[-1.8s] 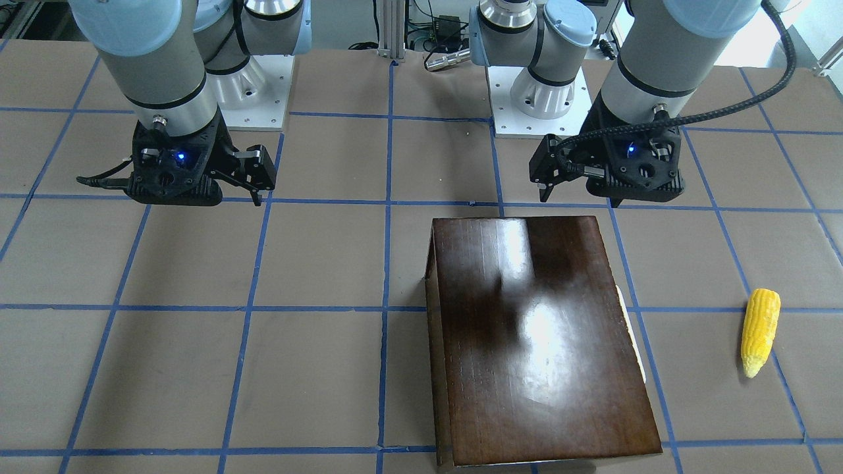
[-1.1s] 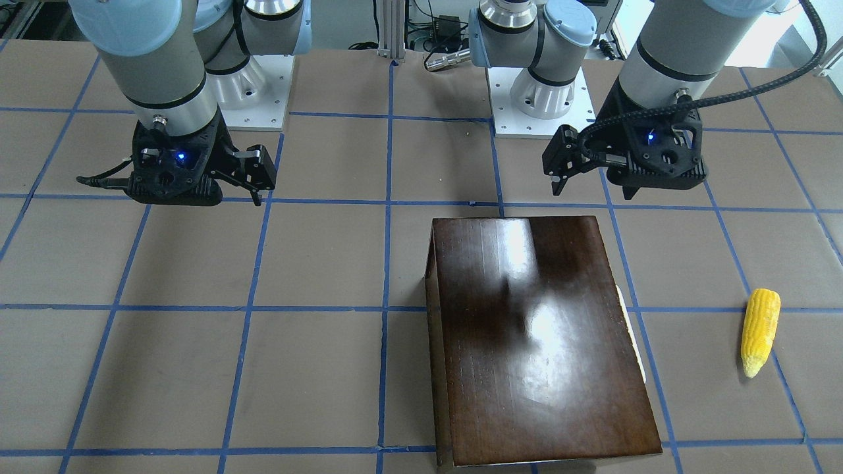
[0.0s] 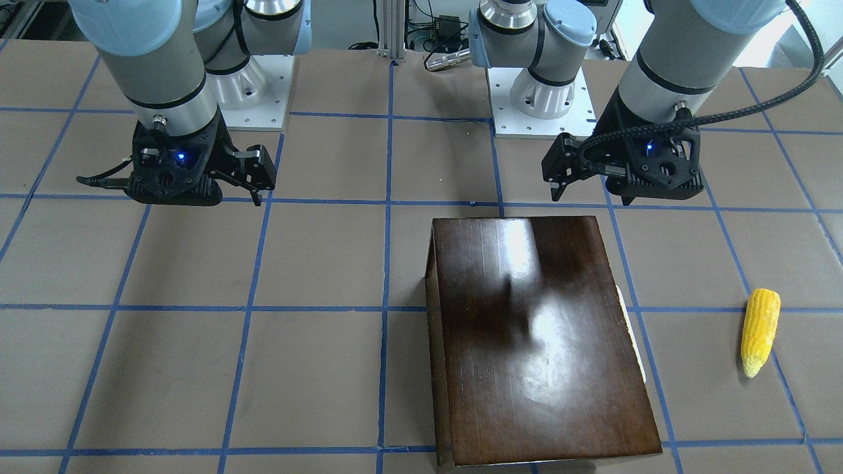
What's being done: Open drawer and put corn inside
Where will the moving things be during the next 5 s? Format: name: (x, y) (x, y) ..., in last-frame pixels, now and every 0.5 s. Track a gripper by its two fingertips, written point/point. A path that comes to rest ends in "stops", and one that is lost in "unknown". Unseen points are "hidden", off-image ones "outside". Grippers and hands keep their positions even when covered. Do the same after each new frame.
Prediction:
robot's left gripper: (619, 201)/(555, 197) (648, 209)/(586, 207) (707, 228)/(649, 225) (732, 281)/(680, 276) (704, 319)/(662, 312) (683, 334)/(645, 326) (663, 343)/(628, 334) (653, 346)/(618, 336) (646, 346)/(613, 337) (648, 346)/(615, 338) (657, 347)/(623, 337)

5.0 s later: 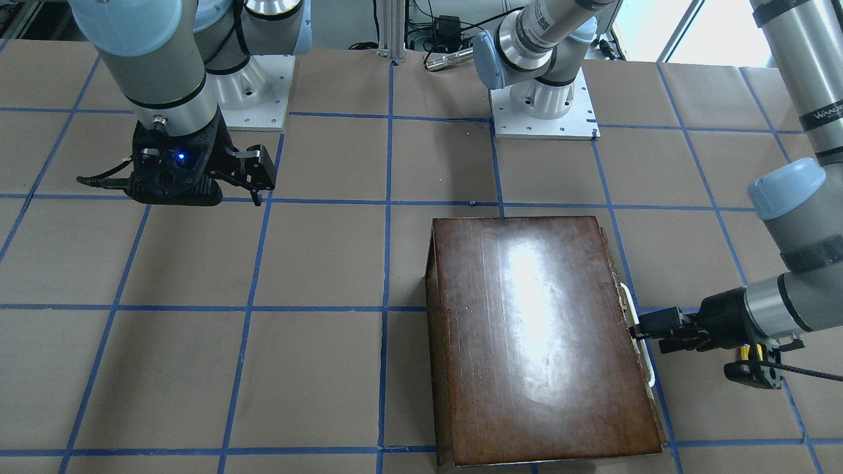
light wooden drawer with white handle: (557, 334) (563, 334) (568, 334) (580, 334) (592, 334) (602, 333) (609, 332) (616, 332) (622, 332) (627, 331) (633, 331)
robot's left gripper: (657, 347)/(623, 337) (664, 345)/(629, 334) (673, 348)/(637, 336) (686, 347)/(650, 334) (697, 346)/(659, 332) (711, 345)/(673, 330) (719, 343)/(680, 328) (724, 341)/(685, 325) (735, 338)/(696, 320) (746, 333)/(707, 315) (784, 325)/(739, 307)

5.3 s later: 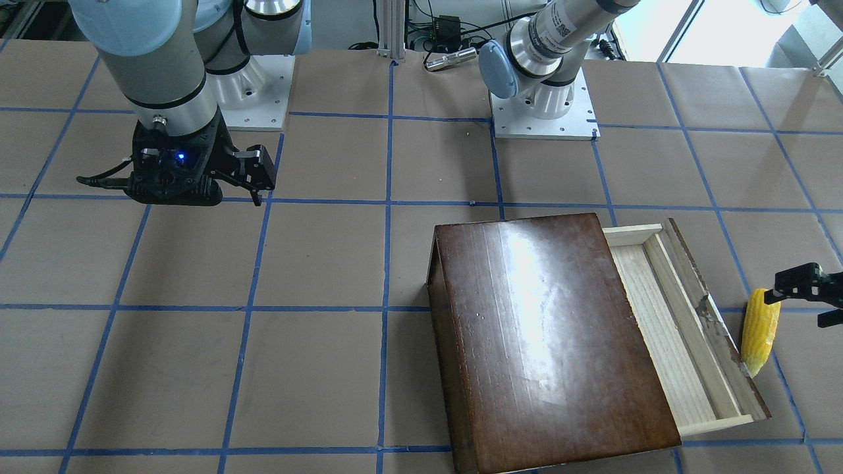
yellow corn cob: (760, 330) (760, 330) (760, 330) (765, 331) (775, 333) (785, 335) (817, 332) (804, 327) (755, 323) (705, 319) (676, 322)
robot's left gripper: (814, 322)/(765, 301) (824, 331)/(774, 306) (798, 338)/(752, 311) (789, 333)/(746, 306) (786, 325)/(754, 304) (794, 323)/(773, 311) (841, 319)/(816, 307) (842, 292)/(825, 288) (779, 279)/(763, 278) (699, 281)/(685, 284) (664, 285)/(652, 288)

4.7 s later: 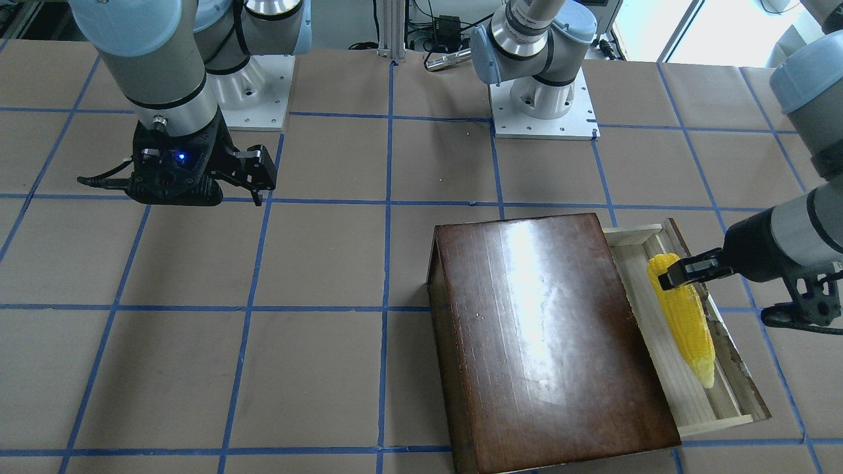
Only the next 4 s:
yellow corn cob: (682, 317) (670, 327) (661, 333) stops
robot's left gripper: (675, 281)/(662, 284) (660, 291)/(648, 294) (653, 299)/(641, 302) (675, 294)/(635, 302) (701, 279)/(655, 289) (710, 254)/(656, 262) (652, 240)/(592, 241) (605, 216)/(543, 218) (598, 197)/(537, 199)

